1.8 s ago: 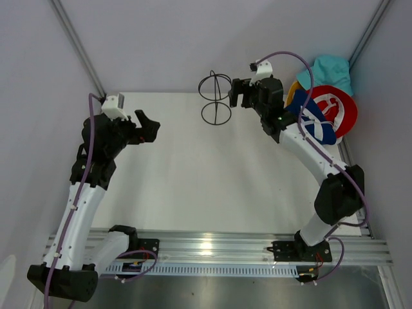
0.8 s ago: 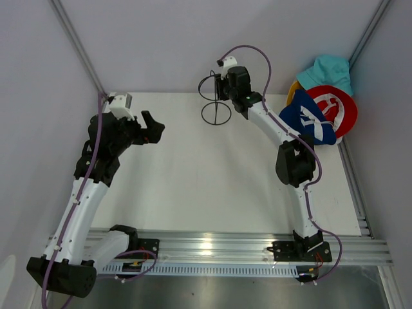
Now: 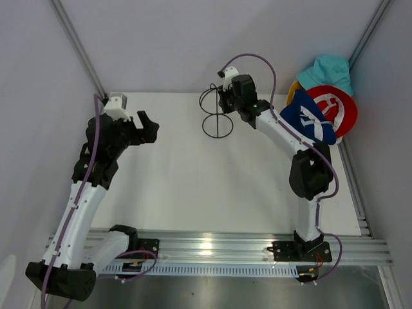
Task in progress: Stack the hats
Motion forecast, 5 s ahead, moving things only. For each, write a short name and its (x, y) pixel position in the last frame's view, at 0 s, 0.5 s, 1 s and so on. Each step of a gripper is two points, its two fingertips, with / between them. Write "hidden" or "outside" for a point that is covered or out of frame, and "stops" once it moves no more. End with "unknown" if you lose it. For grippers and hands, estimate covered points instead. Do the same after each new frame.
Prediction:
black wire hat stand: (217, 111) (216, 145) (214, 174) (210, 178) stops
dark blue bucket hat: (306, 120) (306, 120) (306, 120) (306, 120) (306, 120) (306, 120) (306, 120) (293, 111) (231, 98) (187, 119) (181, 136)
robot's left gripper: (134, 125)/(157, 124) (126, 125)/(150, 123) (122, 125)/(146, 122) (126, 125)/(149, 123) (127, 126)/(150, 123) (131, 126)/(154, 124) (130, 126)/(153, 124) (129, 126)/(152, 124) (129, 126)/(151, 124) (94, 138)/(117, 124) (86, 141)/(109, 125)
robot's right gripper: (220, 104)/(220, 104) (228, 141)/(228, 141) (215, 174)/(215, 174) (210, 181)/(214, 178) (213, 163)/(233, 149) (271, 109)/(295, 106) (290, 108)/(309, 105) (297, 109)/(297, 109) (237, 69)/(237, 69) (184, 99)/(184, 99) (186, 120)/(186, 120)

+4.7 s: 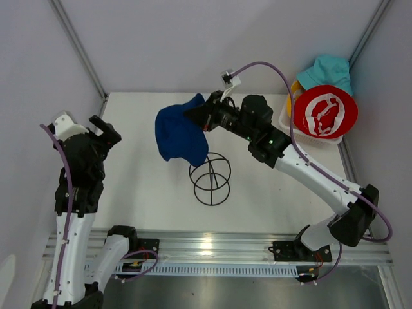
dark blue bucket hat: (182, 131) (181, 139) (174, 147) (195, 164) (215, 168) (219, 171) (220, 176) (216, 178) (214, 178) stops
robot's left gripper: (87, 140)/(109, 124) (87, 141)/(109, 125) (86, 141)/(109, 125) (87, 140)/(110, 125) (95, 137)/(117, 123) (99, 136)/(121, 123) (107, 134)/(128, 123) (120, 134)/(141, 124) (130, 134)/(152, 127) (135, 124)/(158, 119) (135, 128)/(158, 125)
robot's right gripper: (184, 111)/(184, 111) (184, 122)/(184, 122) (169, 122)/(169, 122) (196, 147)/(196, 147) (233, 151)/(233, 151) (238, 155)/(238, 155) (243, 166)/(243, 166) (237, 171)/(240, 173) (261, 135)/(277, 142) (289, 108)/(309, 119) (325, 93)/(344, 107)

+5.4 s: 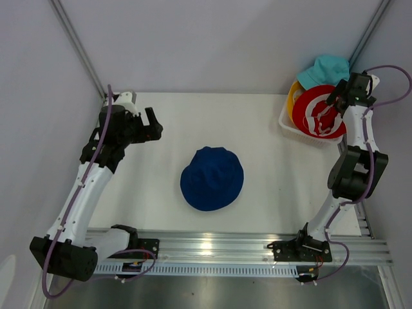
red bucket hat: (325, 112) (324, 113) (324, 112) (325, 112) (325, 111) (322, 103) (268, 81) (236, 108) (224, 116) (214, 121) (206, 129)
robot's left gripper: (139, 130)/(161, 127) (141, 131)/(163, 129) (141, 131)/(163, 129) (141, 130)/(163, 128) (140, 130)/(163, 128) (140, 128)/(162, 126) (146, 106)/(168, 109) (174, 88)/(190, 107) (190, 95)/(201, 114) (196, 101)/(196, 101) (192, 119)/(192, 119)
robot's right gripper: (334, 104)/(352, 115) (335, 116)/(353, 125) (335, 117)/(352, 127) (337, 125)/(354, 137) (339, 124)/(348, 132) (341, 107)/(341, 107) (291, 57)/(291, 57) (241, 87)/(241, 87) (229, 86)/(229, 86) (220, 97)/(220, 97) (222, 115)/(222, 115)

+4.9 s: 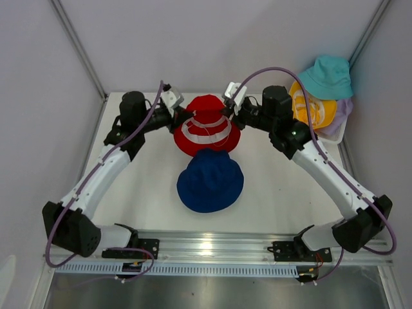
red bucket hat: (207, 126) (202, 140) (205, 152) (208, 164) (207, 173) (209, 178) stops
robot's left gripper: (193, 113)/(193, 113) (188, 143)/(188, 143) (193, 168)/(193, 168) (202, 182)/(202, 182) (202, 195)/(202, 195) (197, 185)/(201, 213) (141, 154)/(164, 154) (155, 169)/(168, 157) (154, 160)/(165, 147) (156, 164)/(166, 151) (166, 165)/(175, 156)
robot's right gripper: (220, 110)/(220, 110) (222, 136)/(222, 136) (229, 160)/(238, 146) (249, 148)/(267, 143) (240, 150)/(254, 160) (238, 147)/(252, 157) (242, 148)/(254, 158) (240, 166)/(247, 176) (237, 173)/(239, 175) (239, 177)/(239, 177) (236, 178)/(236, 178)

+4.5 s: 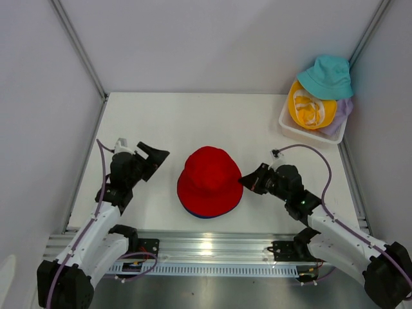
robot's left gripper: (157, 165)/(167, 152) (168, 165)/(176, 158) (178, 173)/(182, 168) (176, 171)/(180, 166) (175, 166)/(179, 162) (178, 166)/(181, 162) (180, 168)/(183, 165) (182, 166)/(184, 164) (185, 167)/(185, 167) (178, 174)/(178, 174) (183, 175)/(183, 175)
robot's right gripper: (239, 180)/(239, 180) (236, 177)/(236, 177) (238, 173)/(238, 173) (236, 173)/(236, 173) (235, 172)/(235, 172) (235, 172)/(235, 172) (235, 172)/(235, 172) (235, 172)/(235, 172) (235, 172)/(235, 172) (236, 171)/(236, 171) (236, 168)/(236, 168)

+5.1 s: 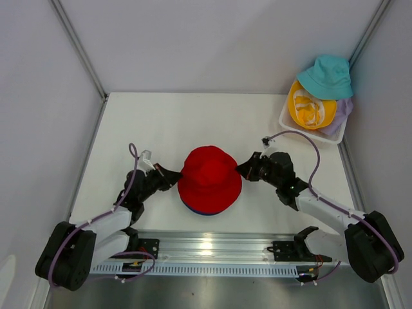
dark blue bucket hat: (209, 182) (210, 171) (212, 159) stops
red bucket hat: (209, 180) (210, 169) (212, 157) stops
teal bucket hat: (326, 78) (326, 78) (326, 78) (326, 78) (326, 78) (326, 78) (326, 78) (330, 74) (305, 39) (229, 72) (181, 91)
robot's left gripper: (181, 173)/(181, 173) (185, 162)/(185, 162) (187, 147)/(187, 147) (178, 145)/(186, 144) (140, 123)/(158, 115) (137, 129)/(157, 122) (136, 125)/(157, 118) (135, 124)/(155, 116) (153, 99)/(171, 95) (159, 94)/(176, 92) (141, 108)/(157, 101)
robot's right gripper: (236, 167)/(236, 167) (235, 158)/(235, 158) (237, 144)/(237, 144) (236, 135)/(248, 137) (298, 86)/(320, 93) (306, 101)/(325, 96) (306, 95)/(321, 88) (319, 86)/(319, 86) (318, 31)/(318, 31) (242, 42)/(242, 42) (191, 60)/(191, 60)

